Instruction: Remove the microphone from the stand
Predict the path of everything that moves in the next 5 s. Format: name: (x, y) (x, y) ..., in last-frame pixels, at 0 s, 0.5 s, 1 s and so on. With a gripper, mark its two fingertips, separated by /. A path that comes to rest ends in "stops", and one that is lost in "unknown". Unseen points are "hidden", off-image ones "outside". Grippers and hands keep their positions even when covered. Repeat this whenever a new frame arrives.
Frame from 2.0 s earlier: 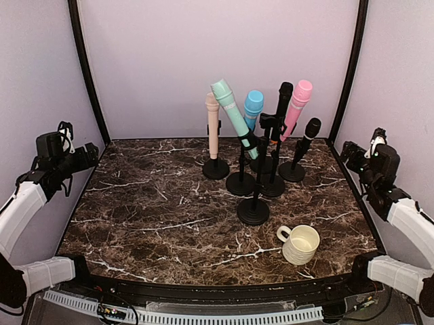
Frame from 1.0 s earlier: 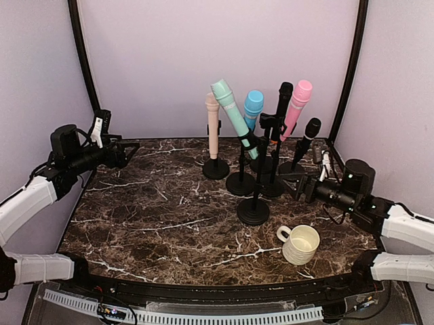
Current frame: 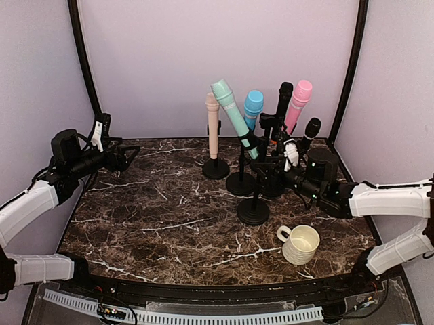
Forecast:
mint green microphone: (235, 116) (235, 116) (231, 118) (213, 125) (177, 135) (164, 137) stops
black microphone stand: (254, 188) (254, 188) (252, 190) (240, 196) (212, 203) (204, 204) stops
robot's right gripper: (254, 166)/(265, 160) (253, 166)/(258, 163) (253, 164)/(255, 163) (238, 179)/(241, 177) (205, 185)/(207, 182) (196, 184)/(198, 182) (190, 185)/(204, 172) (198, 183)/(219, 165) (223, 187)/(240, 177) (216, 200)/(226, 200) (211, 207)/(217, 208)

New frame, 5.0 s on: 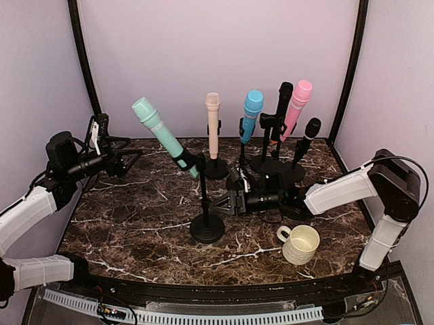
mint green microphone: (164, 135) (164, 135) (164, 135) (167, 134) (167, 133) (167, 132) (167, 132) (168, 130) (168, 129) (168, 127) (174, 123)
robot's left gripper: (130, 140)/(142, 152) (130, 140)/(141, 152) (129, 140)/(141, 151) (130, 140)/(142, 152) (145, 143)/(151, 159) (165, 144)/(171, 161) (171, 138)/(178, 155) (165, 128)/(175, 142) (160, 118)/(171, 127) (168, 117)/(173, 122) (177, 113)/(182, 120)

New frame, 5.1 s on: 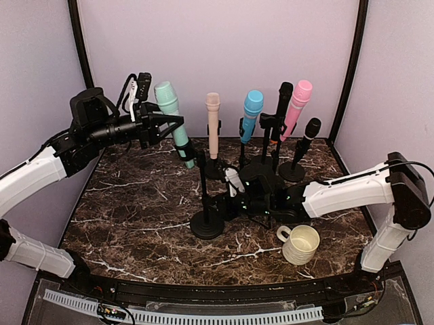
robot's right gripper: (206, 204)/(214, 201) (215, 196)/(227, 195) (210, 205)/(217, 206) (210, 204)/(212, 205) (210, 205)/(212, 205) (210, 205)/(213, 204) (211, 207)/(216, 204) (218, 197)/(236, 191) (213, 204)/(223, 202) (209, 207)/(215, 205) (212, 208)/(214, 207)

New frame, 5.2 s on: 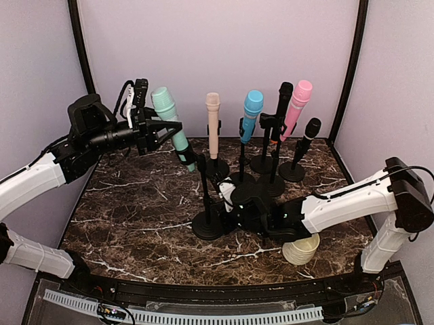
robot's right gripper: (212, 208)/(215, 206) (214, 207)/(216, 204) (216, 212)/(231, 196) (220, 198)/(238, 196) (212, 203)/(225, 210) (211, 203)/(220, 209) (209, 202)/(217, 207) (209, 200)/(214, 203) (209, 202)/(216, 201) (212, 205)/(218, 200) (218, 193)/(239, 184)

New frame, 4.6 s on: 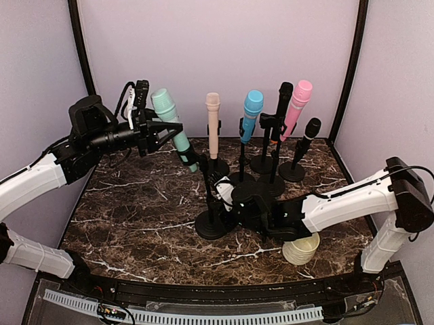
robot's right gripper: (212, 205)/(219, 199) (223, 189)/(241, 186) (213, 203)/(221, 207) (214, 202)/(218, 204) (216, 201)/(217, 202) (215, 203)/(218, 202) (216, 205)/(219, 202) (216, 204)/(231, 192) (223, 193)/(239, 196) (218, 200)/(229, 209) (215, 198)/(224, 206)

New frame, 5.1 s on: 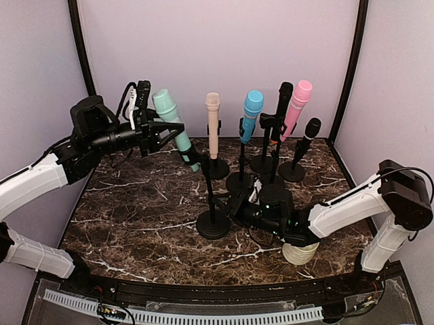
robot's right gripper: (214, 197)/(222, 205) (214, 198)/(218, 203) (213, 199)/(218, 201) (213, 203)/(219, 200) (210, 202)/(229, 190) (223, 195)/(240, 195) (213, 203)/(222, 208) (213, 199)/(219, 203) (216, 197)/(218, 199) (216, 201)/(219, 200) (216, 204)/(224, 198)

